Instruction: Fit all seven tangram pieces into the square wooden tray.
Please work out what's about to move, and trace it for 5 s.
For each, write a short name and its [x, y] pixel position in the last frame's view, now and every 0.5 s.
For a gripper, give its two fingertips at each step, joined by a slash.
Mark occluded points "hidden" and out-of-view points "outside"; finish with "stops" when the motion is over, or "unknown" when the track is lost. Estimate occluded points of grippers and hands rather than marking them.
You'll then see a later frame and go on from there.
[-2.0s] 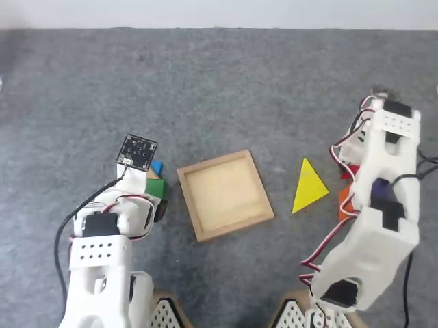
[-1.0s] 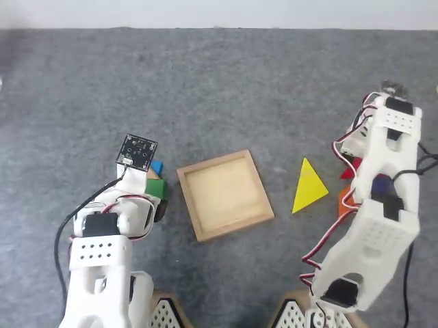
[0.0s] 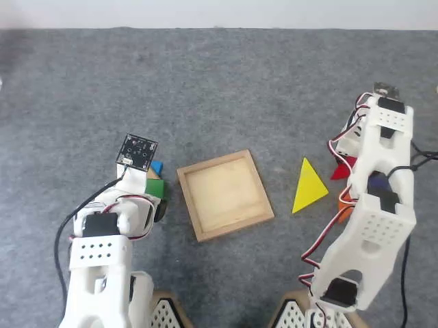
red triangle: [352, 169] [340, 172] [340, 173] [344, 176] [344, 176] [344, 176] [345, 176] [344, 176] [339, 175] [334, 172] [331, 167]
right gripper: [341, 159]/[361, 164] [327, 160]/[349, 162] [300, 156]/[331, 156] [324, 172]/[352, 167] [325, 174]/[352, 168] [325, 169]/[351, 165] [326, 171]/[352, 167] [322, 171]/[350, 167] [319, 172]/[345, 167] [317, 164]/[341, 161] [311, 156]/[337, 152]

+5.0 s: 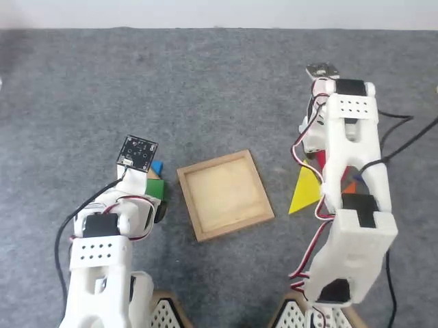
red triangle: [331, 167] [334, 172] [332, 173] [326, 176] [301, 165] [228, 188] [215, 192] stops
left gripper: [157, 219]/[139, 215] [157, 219]/[139, 215] [157, 219]/[139, 215] [157, 219]/[139, 215] [149, 219]/[132, 215] [88, 223]/[71, 226] [66, 234]/[51, 238] [67, 234]/[51, 238] [67, 213]/[51, 217] [33, 200]/[20, 203] [84, 230]/[67, 230]
right gripper: [311, 156]/[337, 152] [314, 174]/[343, 168] [317, 171]/[341, 166] [312, 170]/[335, 165] [285, 161]/[308, 156] [213, 187]/[233, 177] [203, 187]/[225, 177] [208, 176]/[230, 166] [256, 174]/[274, 168] [285, 186]/[296, 182] [283, 194]/[293, 190]

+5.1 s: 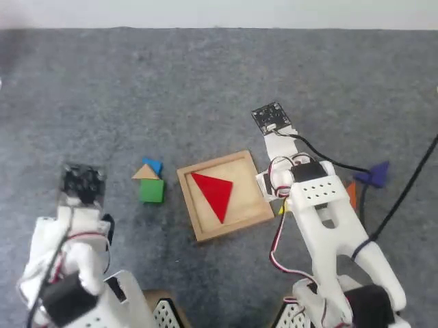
square wooden tray: [225, 195] [225, 195] [225, 195] [231, 193] [234, 191] [237, 189] stops
left gripper: [108, 241]/[90, 238] [142, 231]/[126, 224] [152, 223]/[136, 219] [155, 223]/[138, 220] stops
right gripper: [283, 194]/[293, 191] [271, 186]/[281, 182] [259, 180]/[268, 177] [261, 177]/[271, 174] [252, 184]/[262, 180] [243, 190]/[252, 186] [240, 195]/[249, 191] [258, 195]/[270, 192] [276, 195]/[290, 193] [291, 195]/[308, 194] [298, 192]/[314, 192]

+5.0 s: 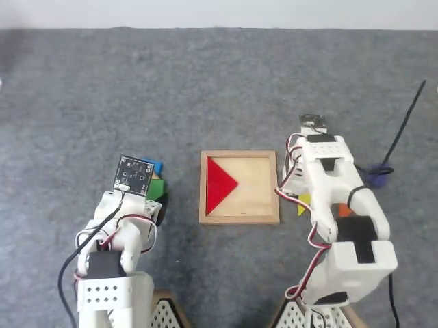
yellow triangle: [308, 189] [303, 166] [303, 164] [304, 166] [301, 167] [298, 167] [300, 171] [306, 177] [306, 174] [303, 157] [302, 153]
right gripper: [298, 192]/[314, 192] [298, 168]/[315, 166] [294, 164]/[310, 161] [288, 168]/[305, 162] [285, 170]/[303, 164] [283, 170]/[303, 165] [286, 174]/[309, 170] [293, 179]/[316, 178] [294, 177]/[317, 175] [297, 165]/[319, 161] [295, 159]/[312, 144]

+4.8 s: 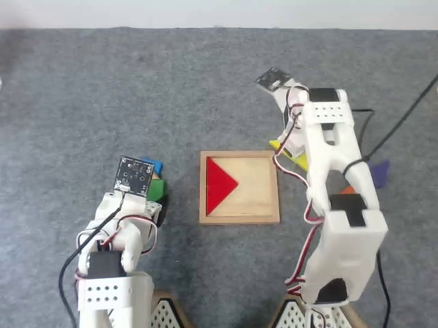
yellow triangle: [302, 153] [302, 153] [302, 153] [300, 152] [299, 152] [301, 148] [274, 158] [253, 153] [238, 156] [234, 162] [234, 167]
right gripper: [296, 154]/[314, 141] [293, 168]/[309, 148] [293, 168]/[307, 148] [292, 163]/[304, 147] [289, 164]/[304, 147] [292, 161]/[307, 146] [262, 164]/[283, 159] [242, 152]/[263, 167] [230, 150]/[249, 175] [225, 150]/[246, 173] [223, 147]/[246, 163]

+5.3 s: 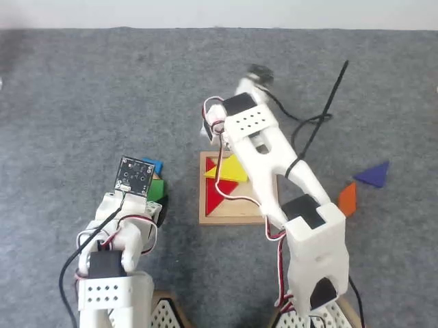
yellow triangle: [233, 170] [237, 172] [247, 176] [253, 182] [253, 184] [253, 184] [251, 179] [251, 177] [253, 184] [256, 194] [257, 199]
right gripper: [221, 146]/[246, 157] [223, 161]/[240, 157] [242, 155]/[257, 152] [241, 162]/[255, 158] [247, 191]/[259, 186] [247, 197]/[258, 193] [243, 188]/[254, 183] [239, 172]/[251, 168] [246, 169]/[258, 166] [250, 177]/[261, 175] [250, 185]/[261, 183]

